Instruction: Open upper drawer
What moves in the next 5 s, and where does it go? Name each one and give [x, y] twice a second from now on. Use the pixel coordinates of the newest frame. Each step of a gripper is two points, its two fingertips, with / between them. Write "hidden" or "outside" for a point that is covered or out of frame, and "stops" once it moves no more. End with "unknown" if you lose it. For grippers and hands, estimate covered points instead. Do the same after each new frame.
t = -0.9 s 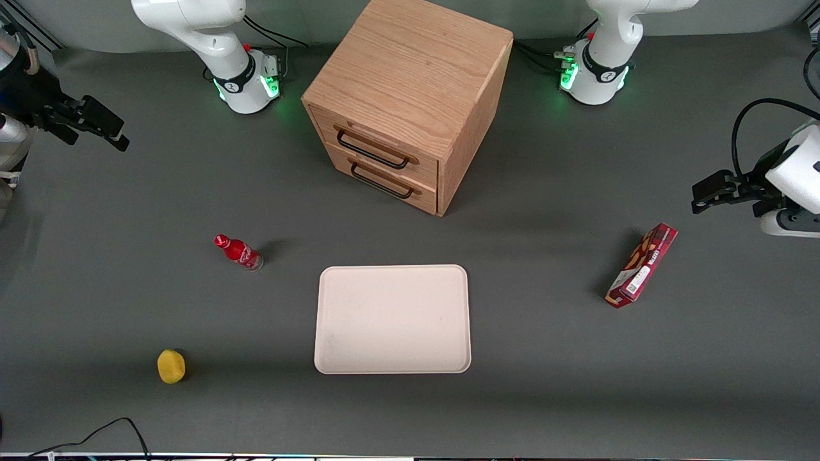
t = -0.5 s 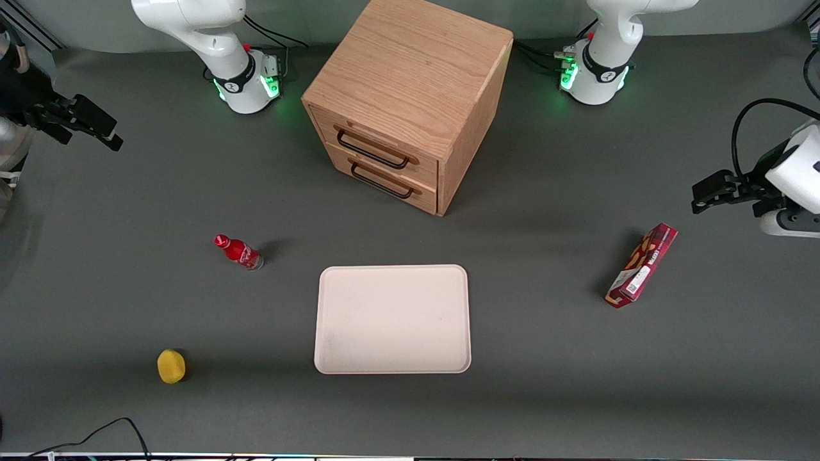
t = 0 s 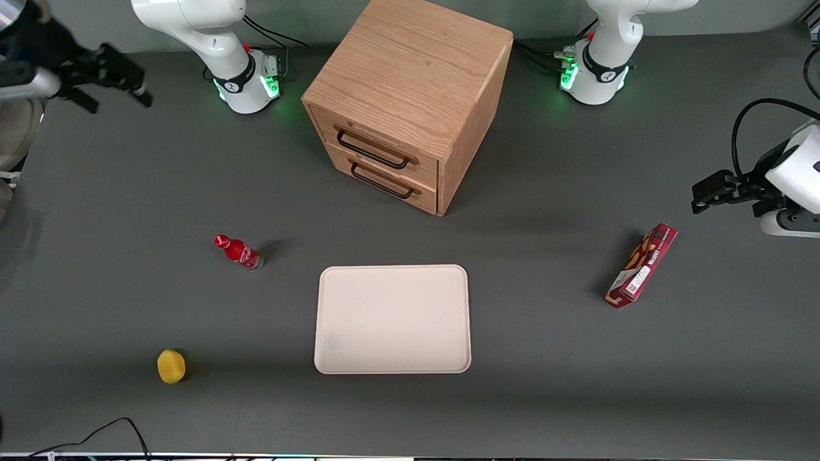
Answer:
wooden upper drawer with black handle: [400, 106] [400, 106] [400, 106] [400, 106] [400, 106] [400, 106] [399, 107] [397, 111] [392, 120] [381, 138] [371, 156]
gripper: [98, 111]/[148, 106] [201, 121]/[240, 83] [288, 171]/[311, 130] [337, 185]/[357, 148] [349, 183]/[368, 149] [352, 183]/[372, 149] [353, 186]/[373, 153] [353, 188]/[373, 155] [340, 206]/[360, 174] [329, 226]/[351, 195] [319, 242]/[342, 211]

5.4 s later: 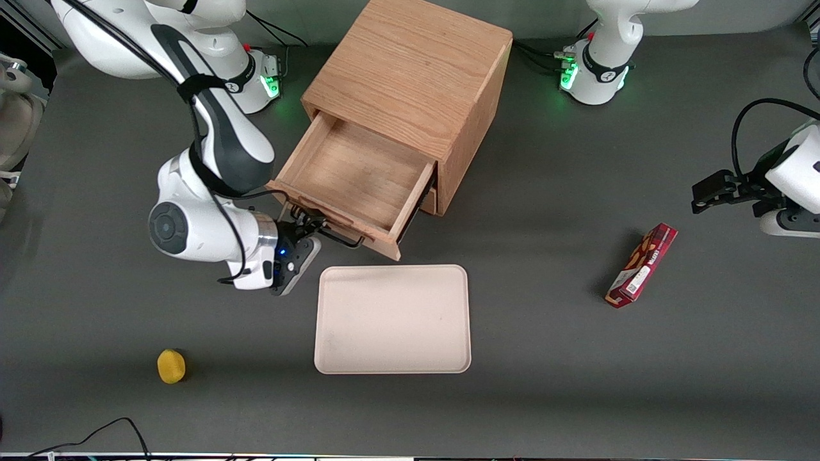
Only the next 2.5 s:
wooden upper drawer with black handle: [363, 170] [350, 191] [346, 197] stops
gripper: [305, 260]/[328, 229] [281, 282]/[303, 251] [280, 288]/[301, 256] [262, 288]/[284, 253] [193, 229]/[235, 199] [79, 163]/[131, 154]

